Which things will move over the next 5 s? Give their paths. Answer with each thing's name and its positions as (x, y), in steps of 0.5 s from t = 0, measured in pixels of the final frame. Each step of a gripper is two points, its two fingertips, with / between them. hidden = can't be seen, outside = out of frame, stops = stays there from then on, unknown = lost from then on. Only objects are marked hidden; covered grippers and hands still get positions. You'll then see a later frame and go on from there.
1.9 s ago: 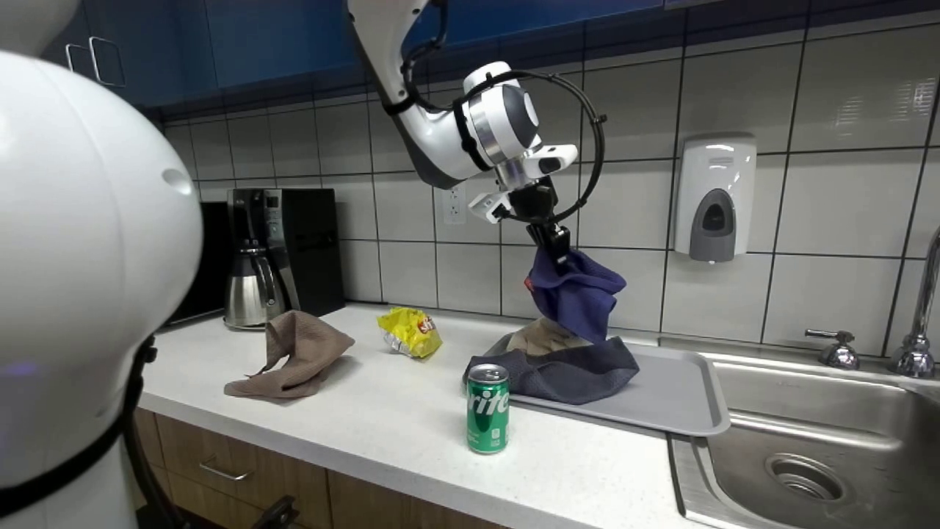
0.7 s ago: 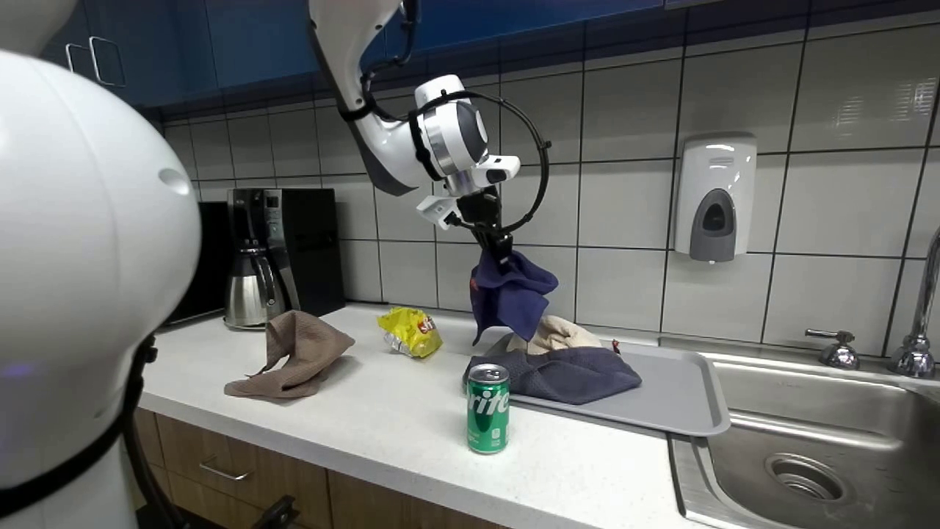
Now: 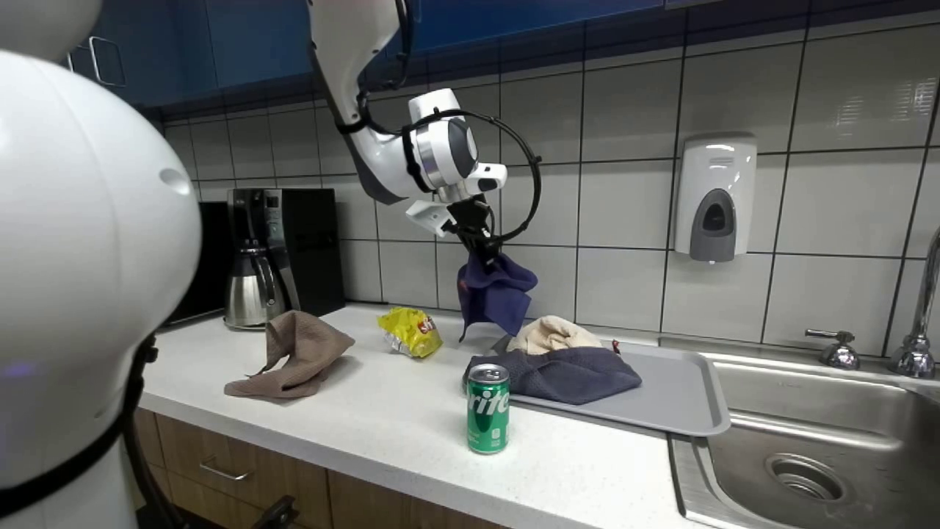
navy blue cloth: (495, 294) (484, 291) (476, 300) (471, 304) (470, 309) (470, 313) (469, 319) stops
gripper: (490, 272)/(488, 271) (480, 271)/(477, 270) (472, 280)/(469, 279) (467, 282)/(464, 281) (466, 288)/(463, 287) (466, 295)/(464, 294) (469, 300)/(462, 297) (477, 300)/(455, 289) (482, 299)/(456, 287) (495, 296)/(469, 283) (513, 298)/(486, 286)

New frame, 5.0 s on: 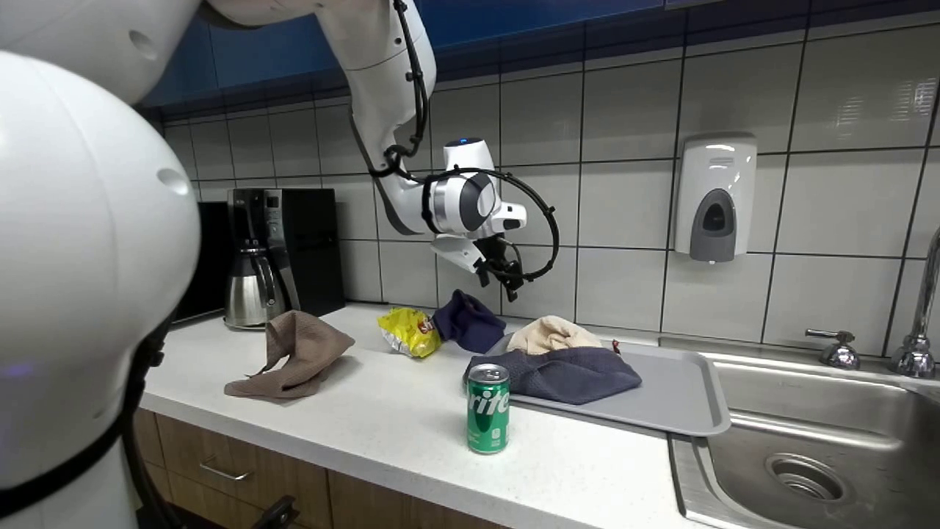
gripper: (513, 298)/(486, 286) (535, 307)/(507, 295) (555, 314)/(526, 302) (570, 323)/(541, 310) (577, 333)/(547, 319) (581, 338)/(552, 325) (582, 343)/(553, 330) (585, 349)/(557, 336) (581, 351)/(568, 345) (579, 349)/(575, 347) (579, 336)/(575, 334)

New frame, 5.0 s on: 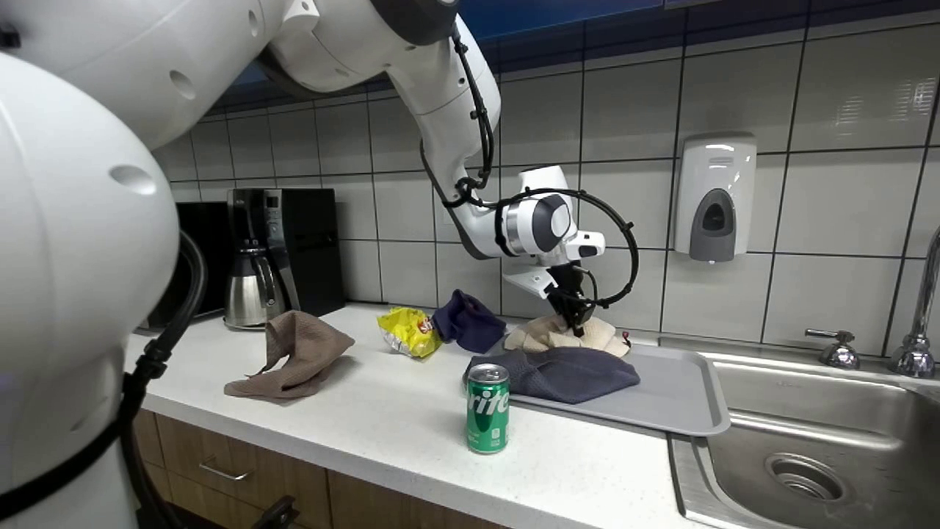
cream cloth: (566, 338) (556, 328) (545, 317) (534, 305) (517, 293) (490, 290) (457, 298) (436, 309) (419, 324) (409, 341) (403, 358)
gripper: (579, 336)/(575, 334) (570, 319)/(565, 317) (554, 300)/(550, 298) (538, 280)/(534, 279) (523, 265)/(519, 264) (490, 261)/(486, 260) (458, 268)/(454, 266) (436, 279)/(431, 277) (421, 293)/(417, 291) (414, 310)/(409, 309) (410, 330)/(405, 329)

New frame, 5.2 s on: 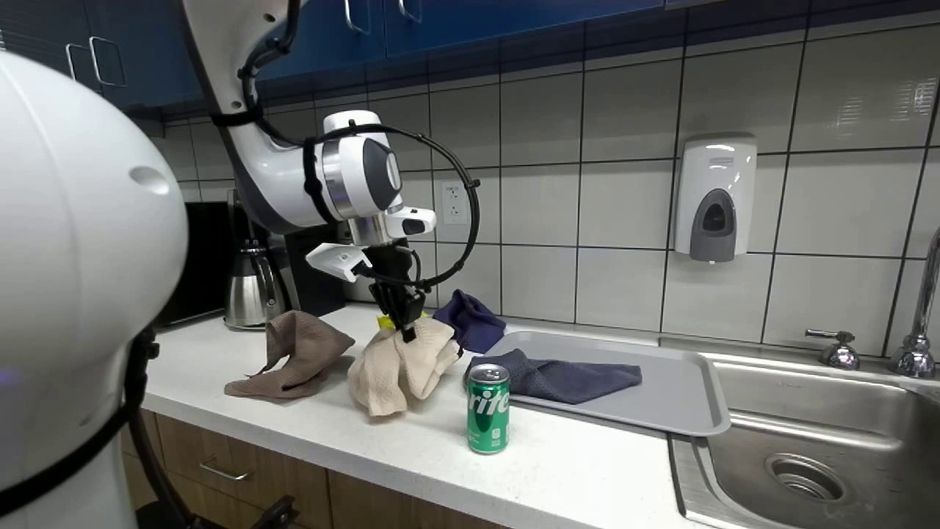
cream cloth: (401, 366) (399, 375) (398, 385) stops
gripper: (409, 339)/(405, 337) (406, 356)/(401, 354) (409, 362)/(397, 357) (422, 343)/(394, 331) (441, 321)/(413, 308) (471, 315)/(443, 302) (497, 325)/(469, 311) (514, 340)/(486, 325) (525, 357)/(497, 343) (536, 368)/(508, 355) (540, 373)/(512, 359)

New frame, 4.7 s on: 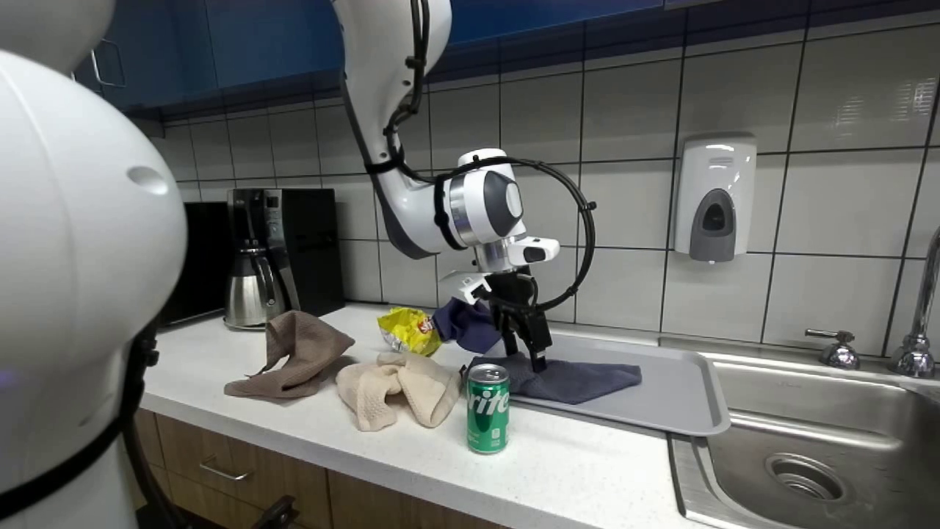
dark gray cloth: (555, 378) (555, 378) (555, 379) (556, 379) (556, 378) (557, 377) (557, 369) (559, 361) (565, 355) (574, 350) (579, 341)
gripper: (541, 370)/(512, 357) (538, 375)/(510, 362) (535, 385)/(507, 372) (531, 389)/(515, 381) (524, 385)/(523, 384) (532, 379)/(530, 378) (547, 358)/(545, 357) (551, 332)/(550, 331) (564, 310)/(563, 309) (577, 298)/(576, 298) (580, 278)/(579, 277)

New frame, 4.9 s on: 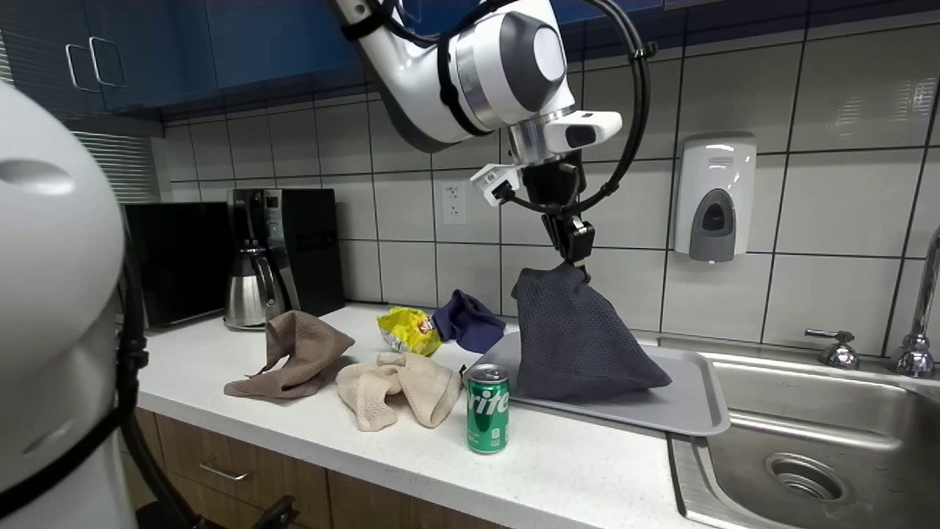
dark gray cloth: (579, 342) (580, 333) (586, 335) (594, 340) (603, 341) (606, 332) (600, 322) (594, 328) (597, 359) (599, 387) (601, 414)
gripper: (581, 282)/(580, 281) (580, 259)/(579, 258) (585, 252)/(584, 251) (597, 260)/(595, 259) (603, 255)/(601, 253) (608, 242)/(607, 242) (598, 228)/(597, 227) (592, 236)/(591, 235) (595, 262)/(594, 261) (586, 296)/(585, 295) (598, 334)/(597, 333)

